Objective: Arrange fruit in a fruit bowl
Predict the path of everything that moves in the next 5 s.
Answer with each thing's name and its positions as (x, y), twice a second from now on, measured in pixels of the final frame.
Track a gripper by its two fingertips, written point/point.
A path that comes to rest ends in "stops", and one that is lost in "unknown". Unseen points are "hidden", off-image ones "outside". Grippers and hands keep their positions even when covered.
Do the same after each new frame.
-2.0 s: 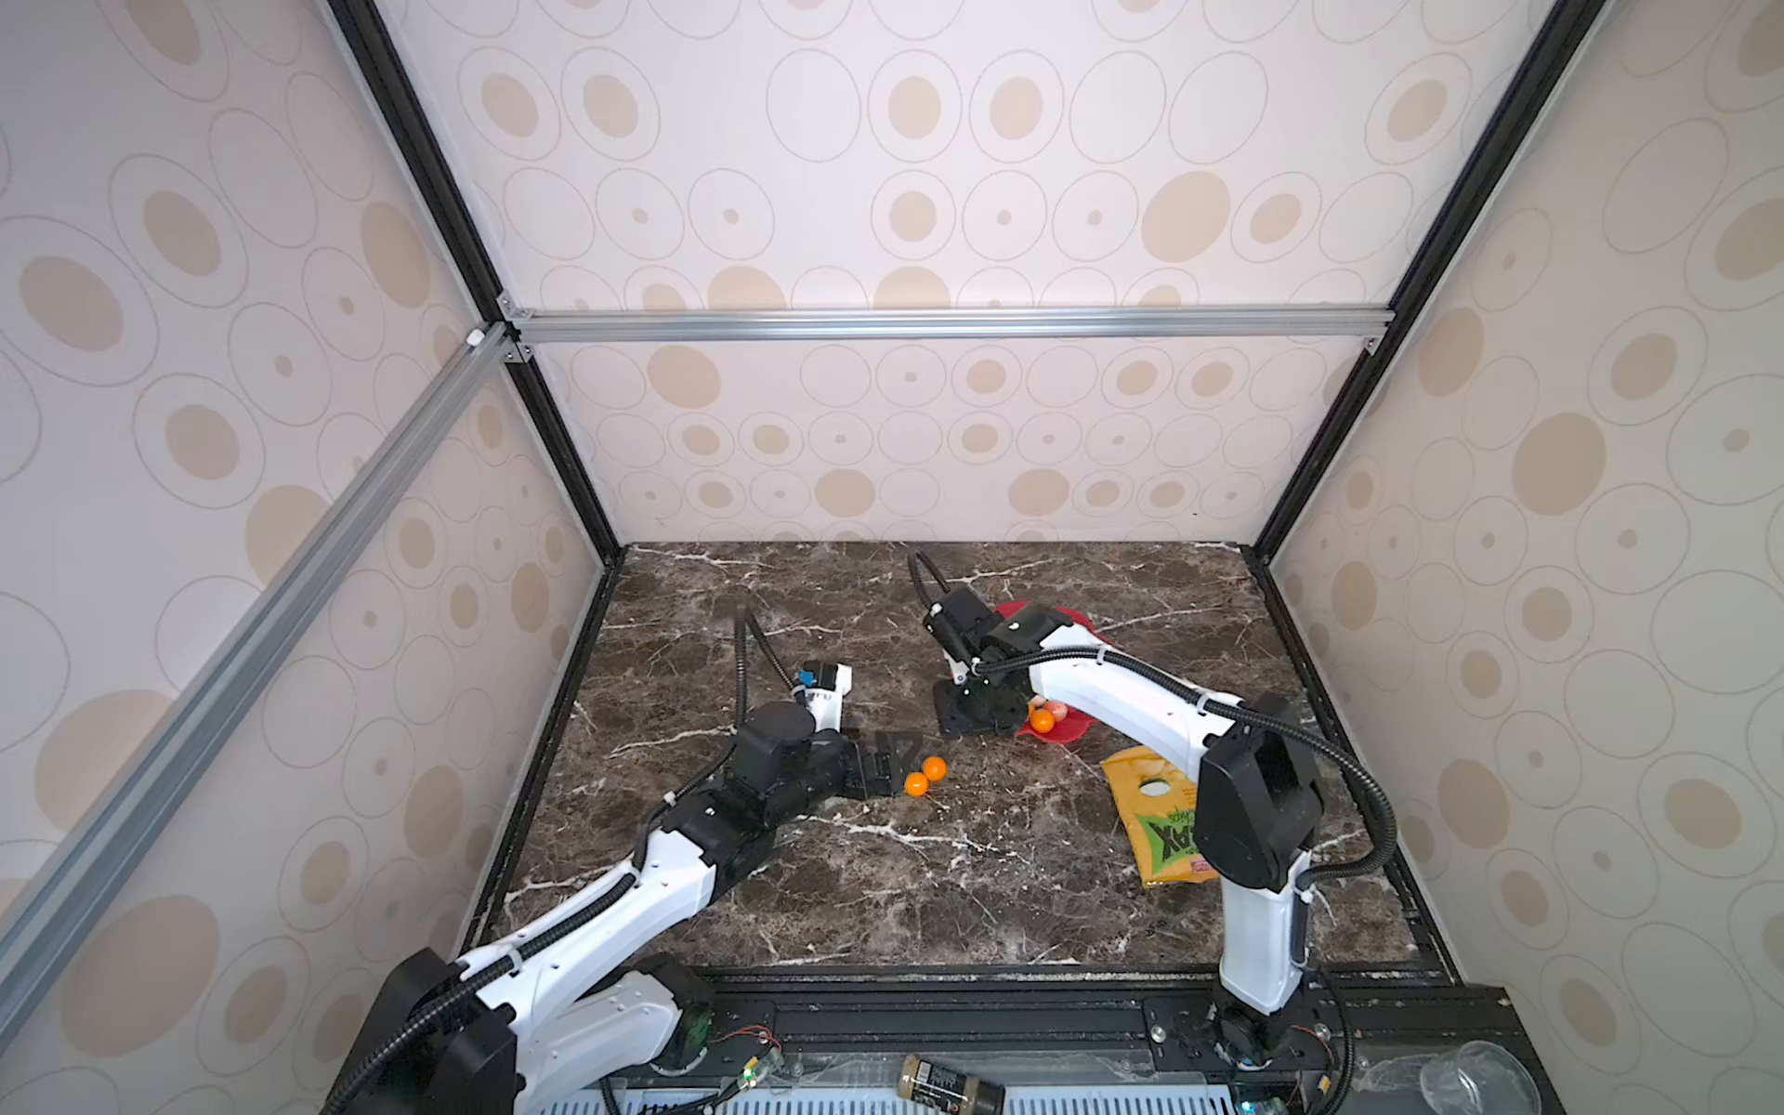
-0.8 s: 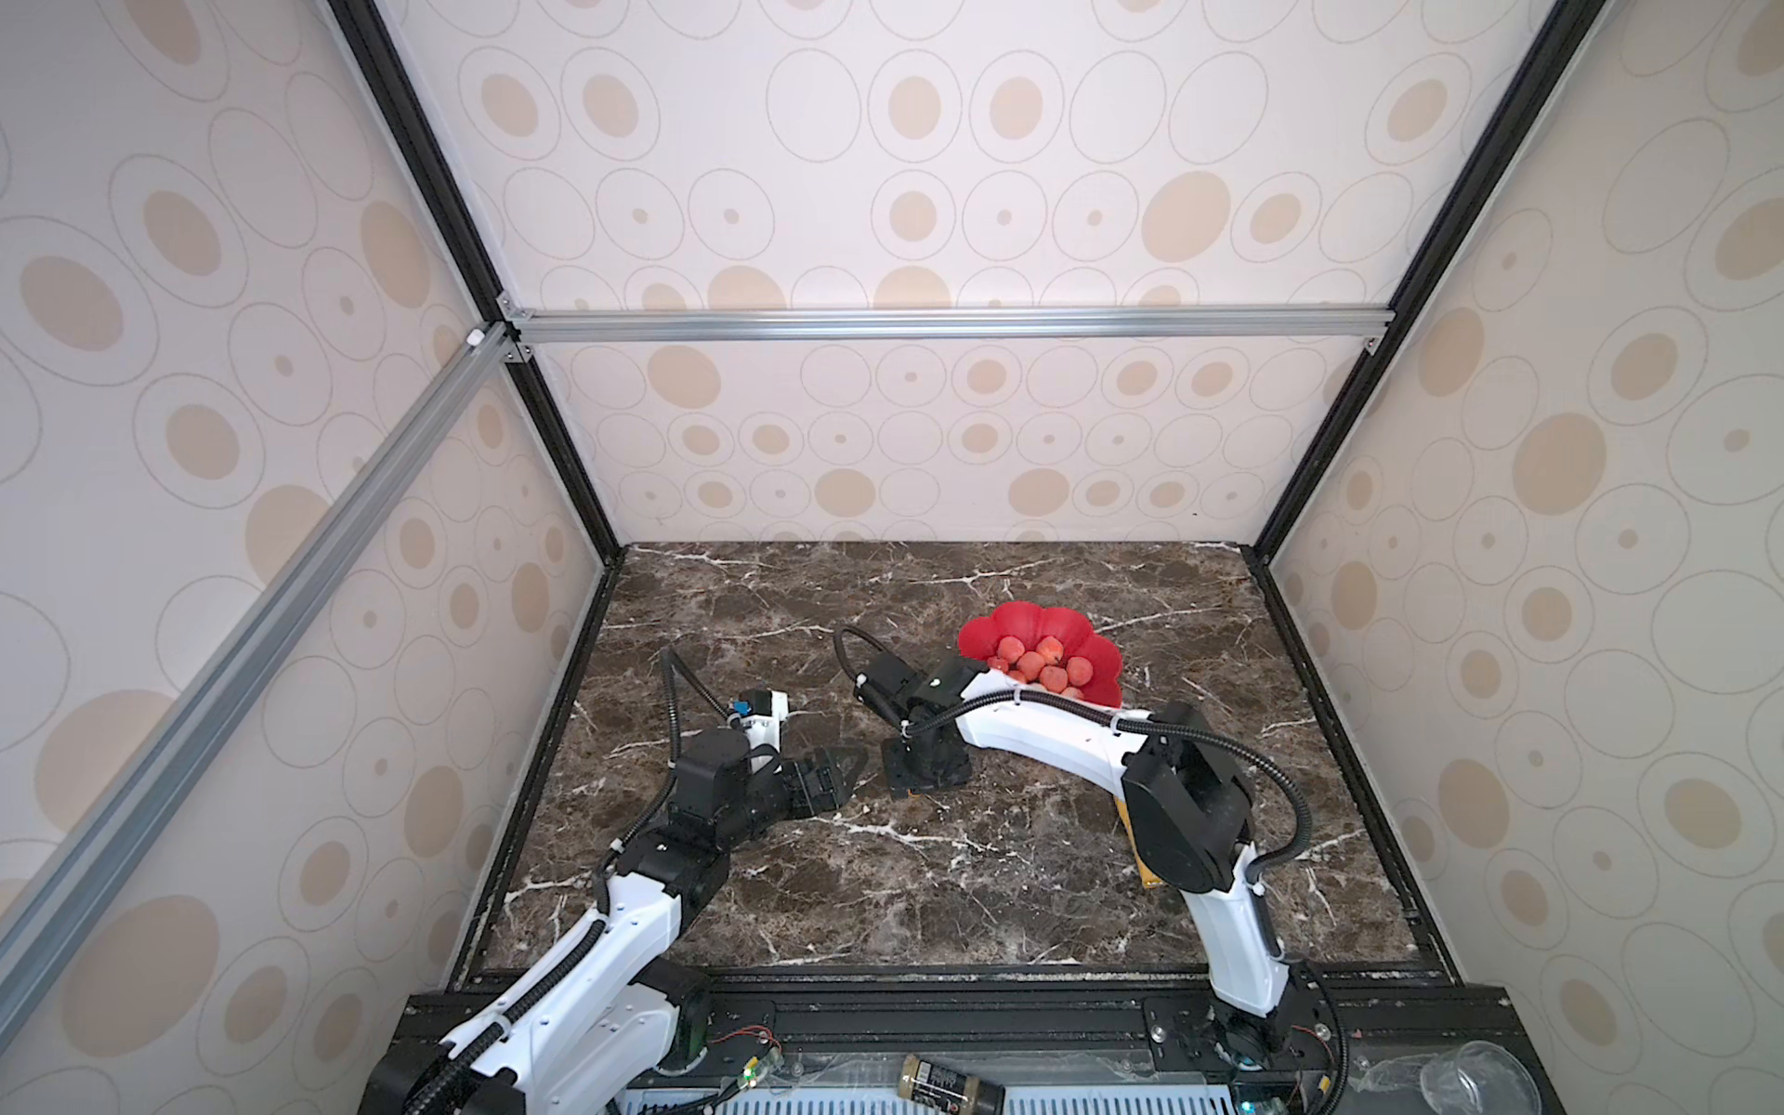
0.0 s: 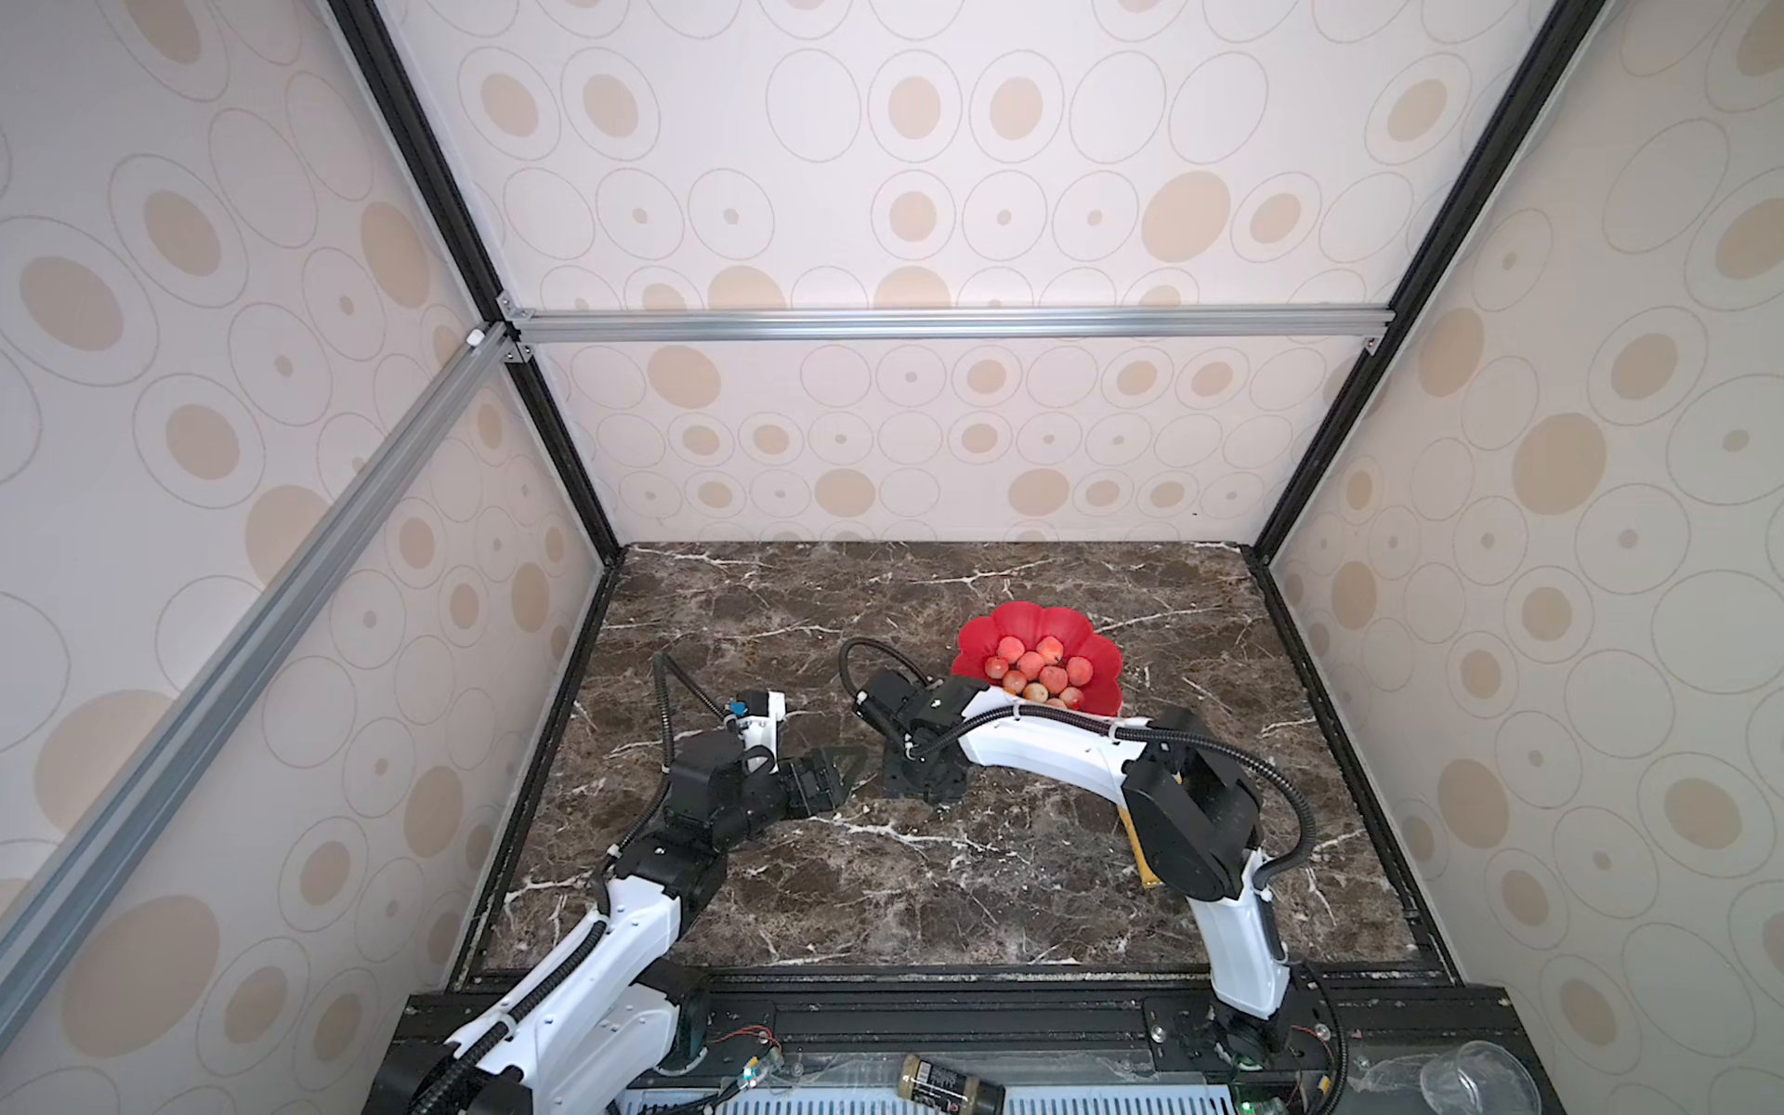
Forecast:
left gripper: (842, 806)/(859, 758) (838, 806)/(856, 757) (834, 806)/(853, 756) (833, 806)/(853, 755) (833, 806)/(853, 755) (833, 804)/(853, 755) (833, 803)/(853, 755) (833, 805)/(855, 754) (837, 804)/(858, 755) (870, 777)/(888, 733) (917, 735)/(933, 696)
right gripper: (898, 794)/(934, 794) (898, 793)/(934, 796) (898, 792)/(934, 797) (899, 792)/(932, 797) (900, 792)/(931, 797) (900, 792)/(931, 797) (900, 792)/(931, 797) (904, 793)/(935, 799) (920, 800)/(951, 805) (957, 779)/(987, 784) (999, 739)/(1029, 744)

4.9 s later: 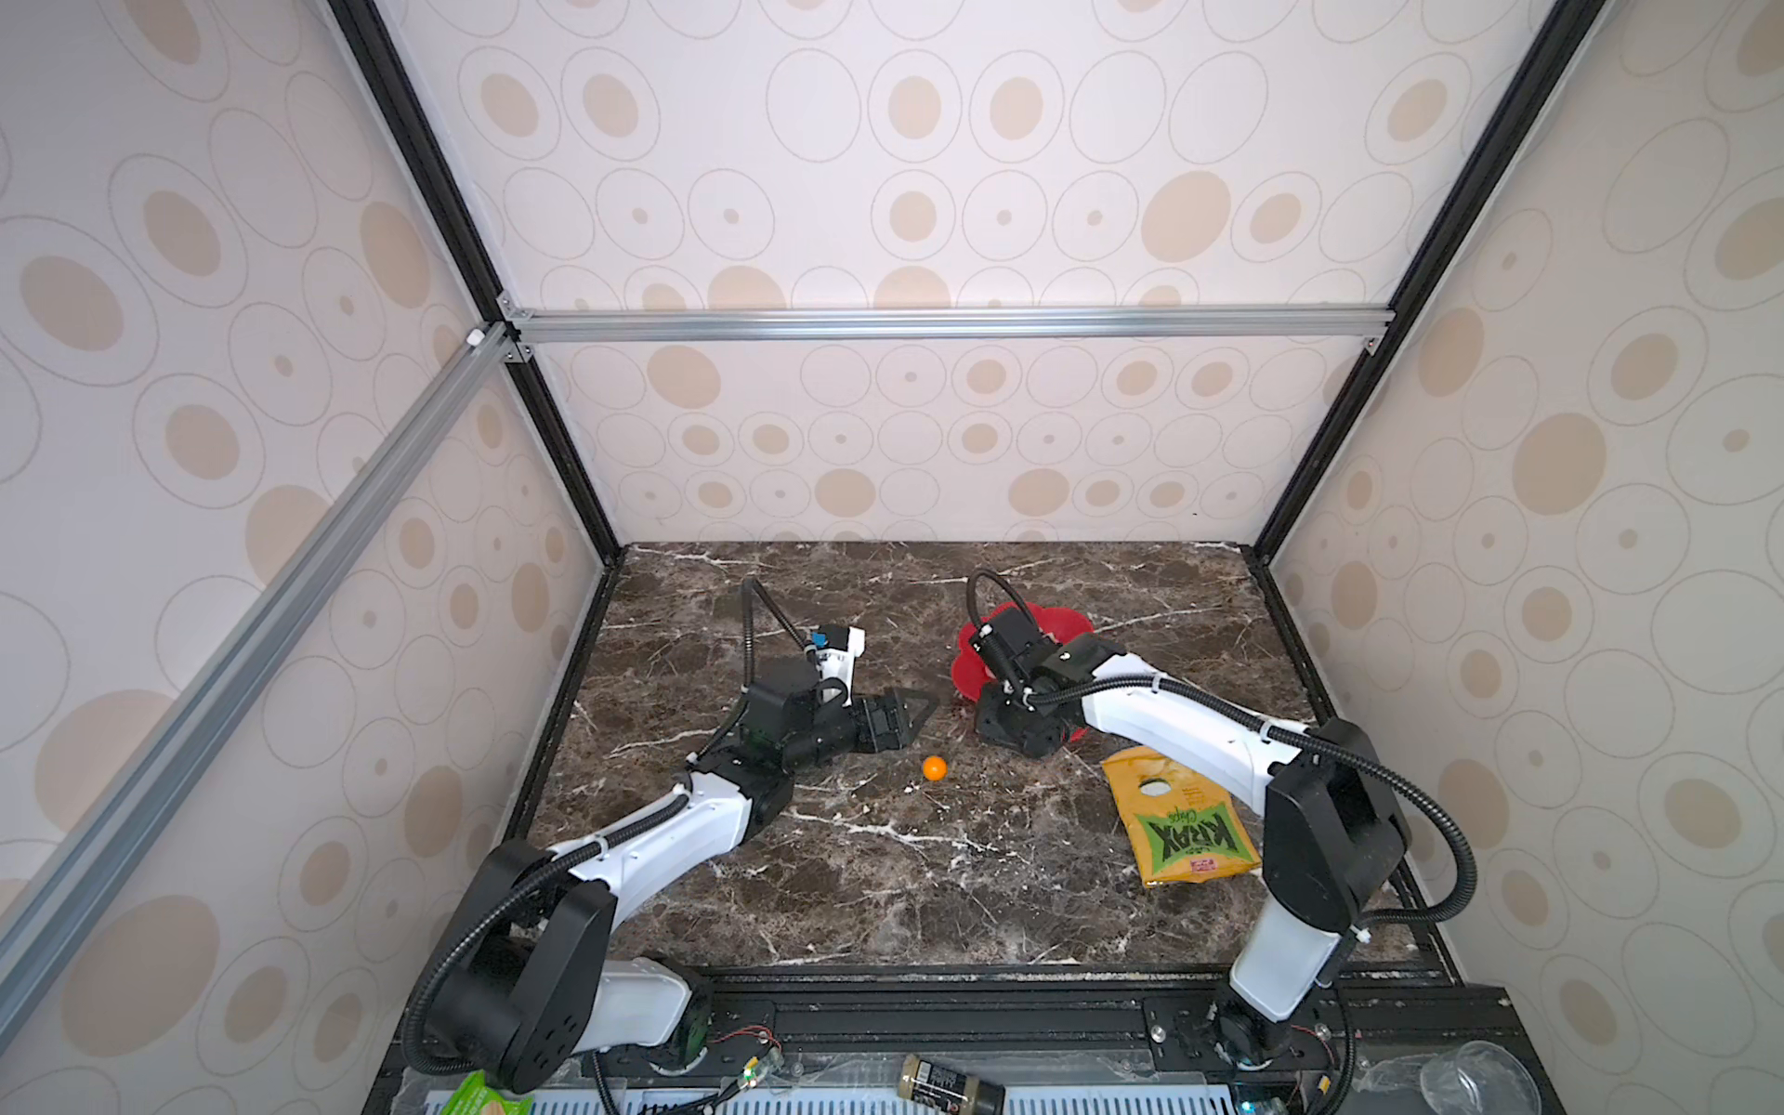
left gripper: (914, 739)/(931, 700) (935, 714)/(948, 675) (942, 705)/(956, 666) (942, 705)/(956, 666) (942, 705)/(956, 666) (941, 706)/(955, 666) (934, 713)/(948, 671) (915, 732)/(931, 689) (883, 788)/(899, 741) (870, 820)/(884, 772) (870, 820)/(884, 772)
right gripper: (998, 744)/(1029, 750) (1004, 702)/(1033, 708) (994, 682)/(1022, 688) (981, 681)/(1009, 687) (972, 683)/(1001, 691) (969, 684)/(1002, 693) (971, 684)/(1007, 695) (978, 684)/(1015, 692) (938, 743)/(977, 745) (920, 764)/(956, 761) (916, 764)/(954, 761)

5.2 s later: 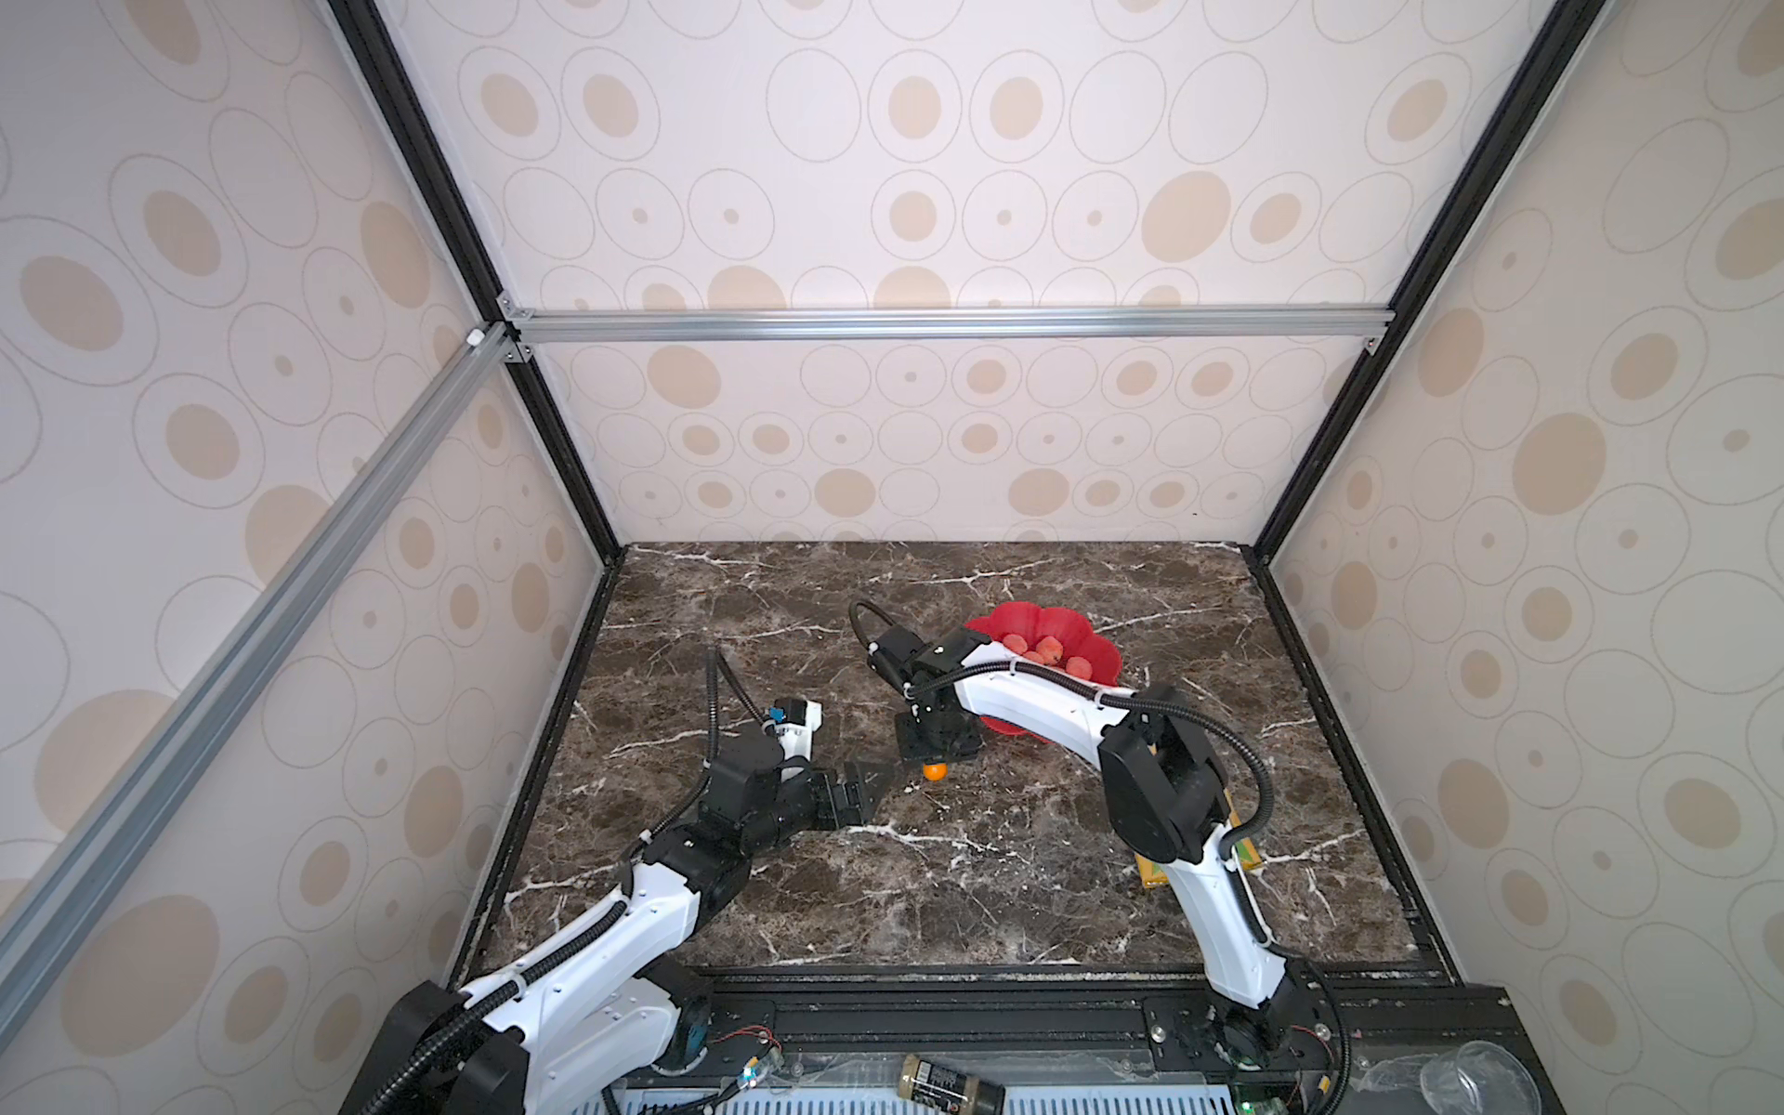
small orange: (934, 767) (934, 767) (935, 767) (937, 767) (947, 756) (964, 739) hidden hidden hidden hidden hidden
left gripper: (870, 820)/(884, 772) (870, 820)/(884, 772) (870, 820)/(884, 772) (870, 820)/(884, 772) (881, 800)/(896, 754) (899, 767)/(916, 723) (919, 745)/(935, 702) (939, 725)/(953, 685) (951, 714)/(964, 675) stops
right gripper: (914, 764)/(953, 761) (917, 767)/(953, 764) (919, 768)/(952, 764) (920, 769)/(951, 764) (931, 759)/(962, 754) (950, 742)/(980, 739) (965, 721)/(995, 720) (981, 699)/(1009, 700) (988, 685)/(1016, 689) stops

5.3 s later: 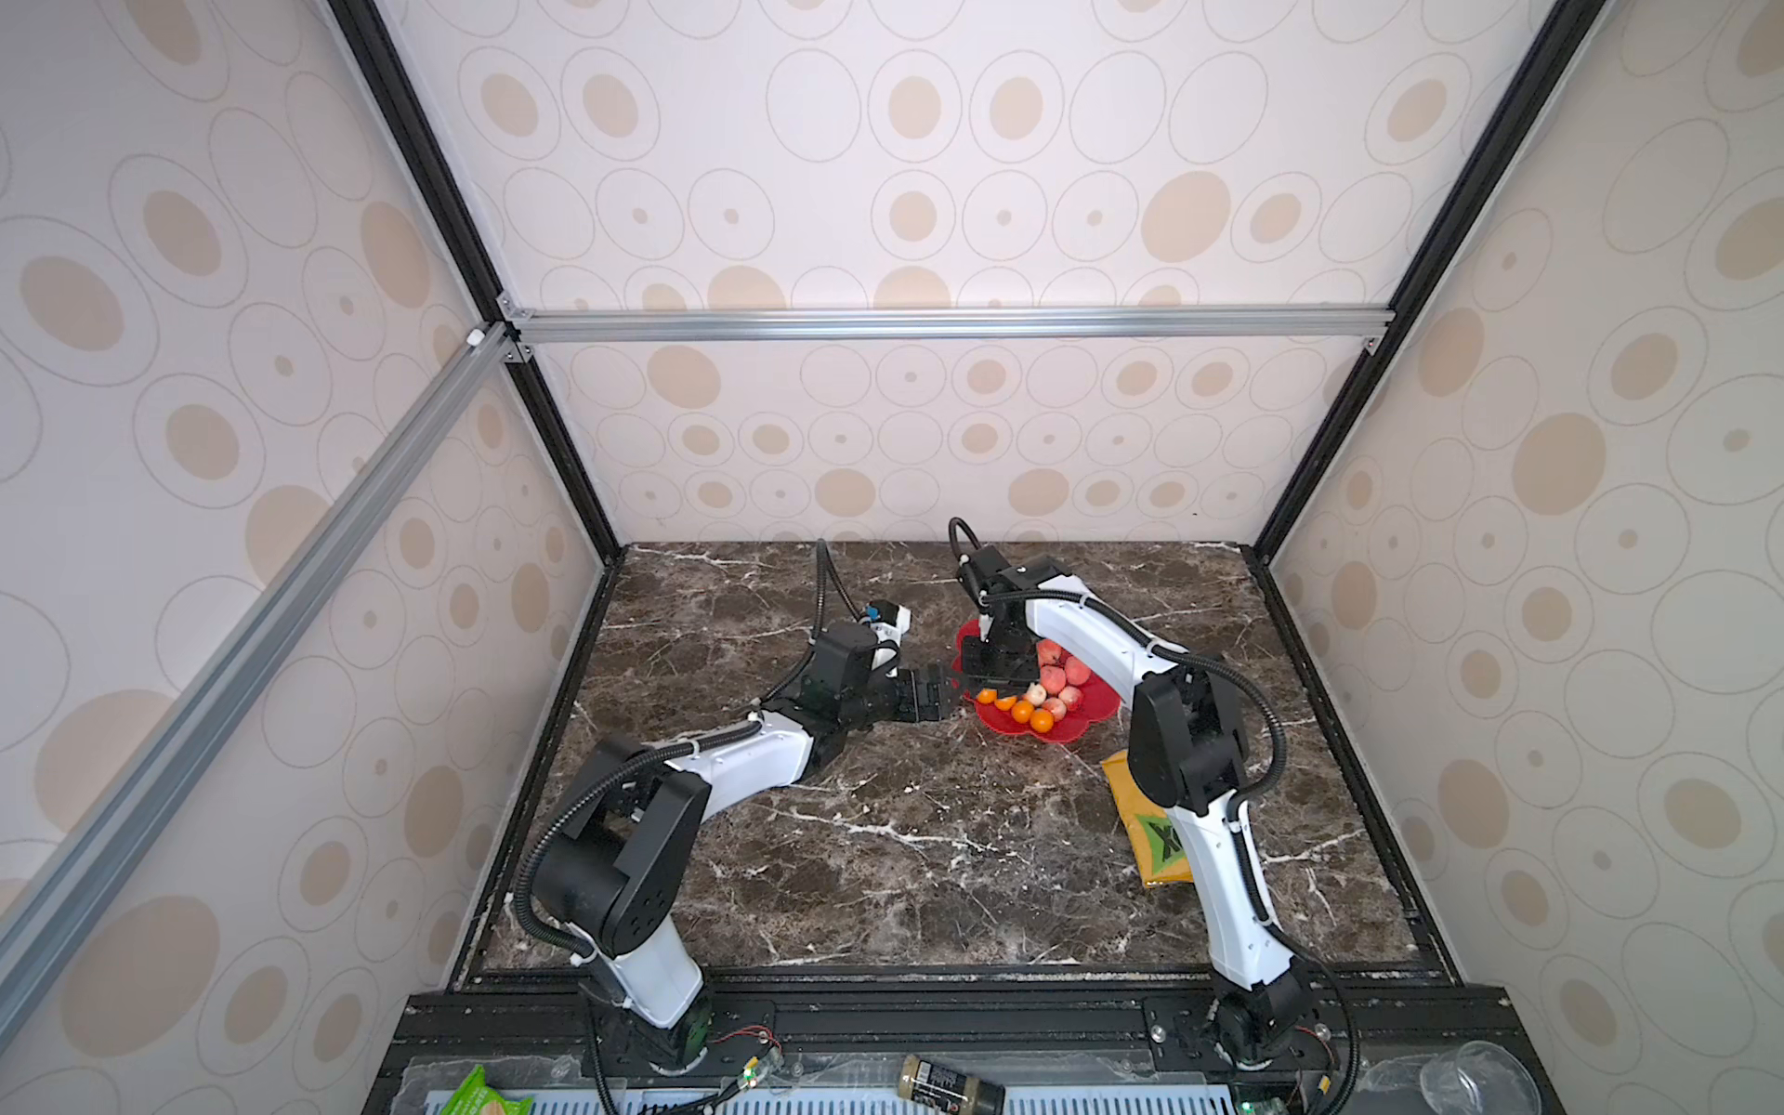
left gripper: (951, 714)/(964, 675) (940, 719)/(953, 678) (929, 724)/(941, 681) (917, 732)/(929, 686) (911, 743)/(927, 696) (919, 739)/(935, 693) (928, 726)/(937, 685) (934, 700)/(938, 669) (939, 675)/(939, 652) stops
right gripper: (976, 680)/(1009, 689) (994, 689)/(1028, 697) (1011, 698)/(1047, 706) (1042, 705)/(1078, 714) (1093, 690)/(1129, 704) (1096, 674)/(1129, 687) (1089, 677)/(1115, 689) (1080, 676)/(1103, 689) (1070, 675)/(1090, 689) stops

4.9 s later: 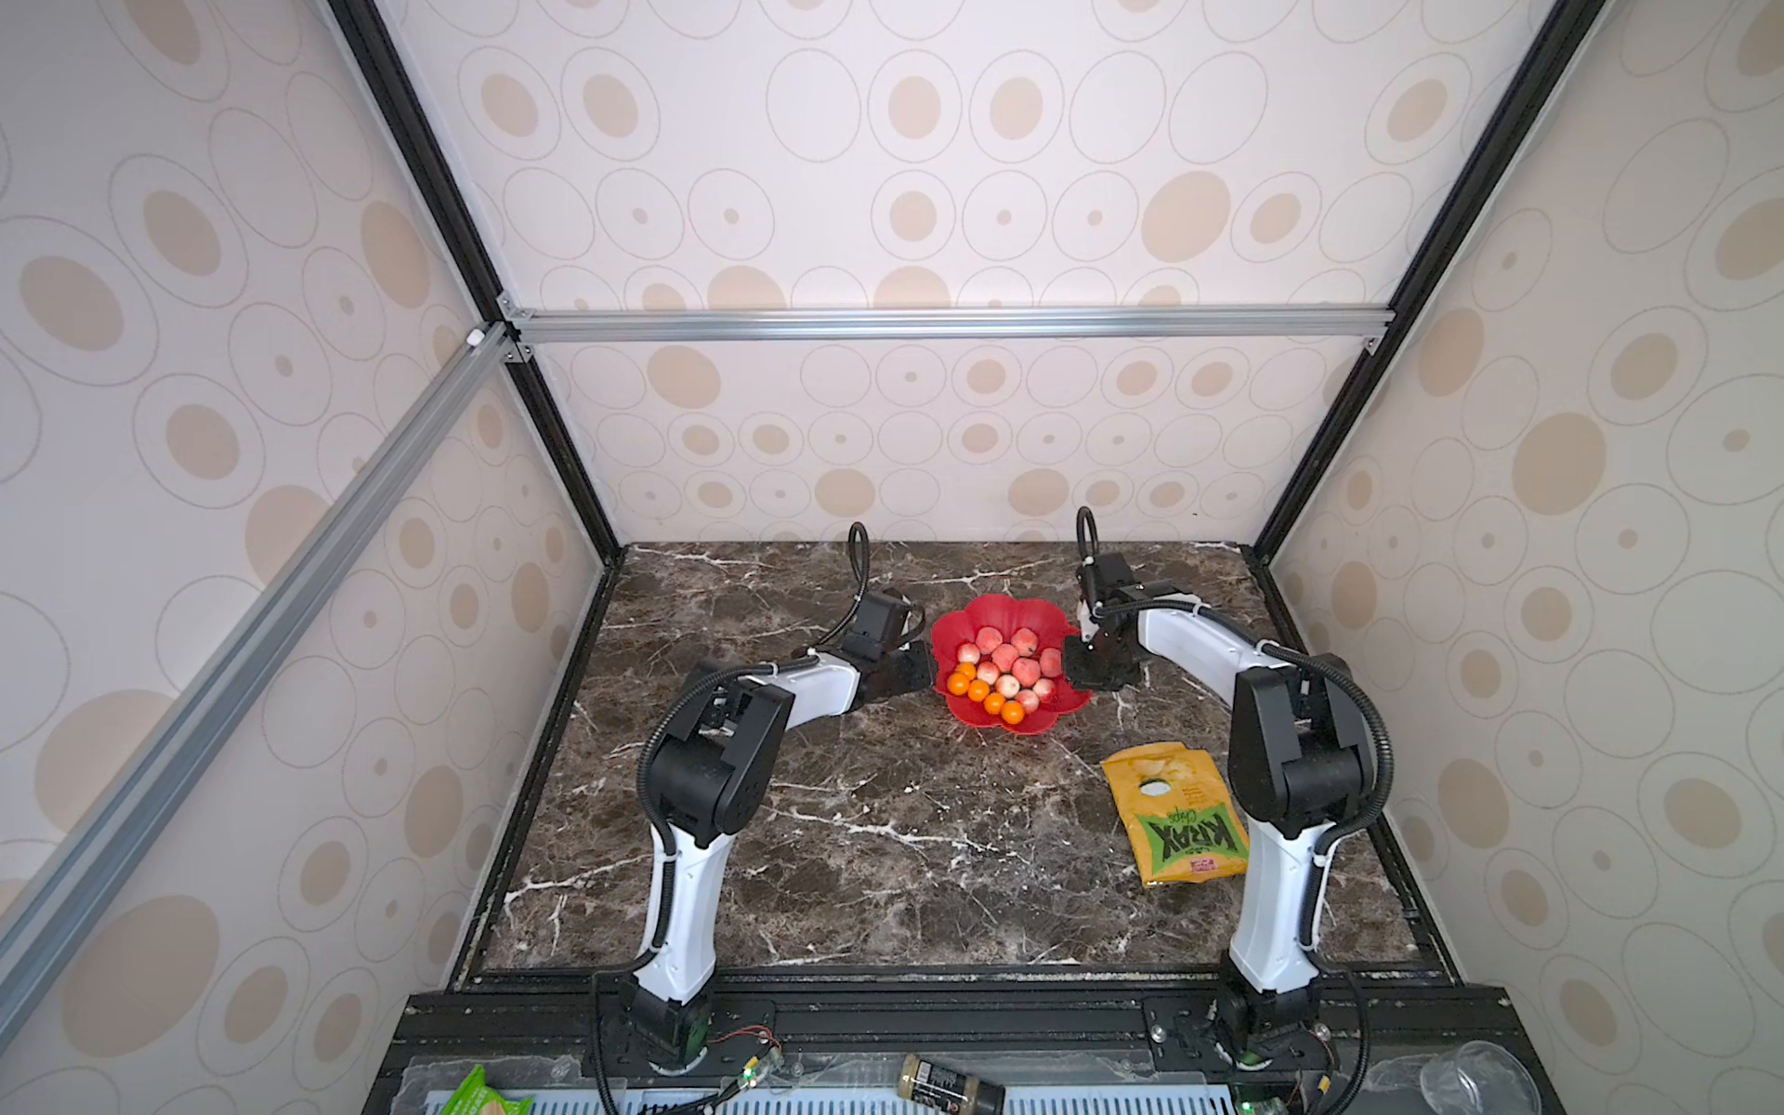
small orange: (956, 683) (948, 683) (920, 700) (894, 728) (879, 746) stops
small orange: (964, 672) (956, 672) (928, 689) (902, 714) (888, 732) stops
red scalloped fruit bowl: (1006, 663) (998, 663) (970, 680) (944, 704) (931, 721) stops
left gripper: (934, 680)/(934, 658) (926, 686)/(926, 663) (903, 705)/(903, 683) (877, 737)/(875, 713) (863, 760)/(860, 735) (856, 765)/(853, 737) (849, 755)/(844, 718) (842, 744)/(836, 700) (793, 791)/(783, 737) (774, 789)/(766, 738) (762, 775)/(758, 730)
right gripper: (1068, 675)/(1087, 689) (1059, 677)/(1079, 691) (1031, 691)/(1051, 705) (1009, 711)/(1029, 725) (998, 726)/(1017, 740) (1000, 728)/(1018, 743) (1011, 714)/(1028, 734) (1023, 700)/(1037, 725) (1081, 730)/(1097, 757) (1109, 731)/(1126, 758) (1128, 725)/(1147, 751)

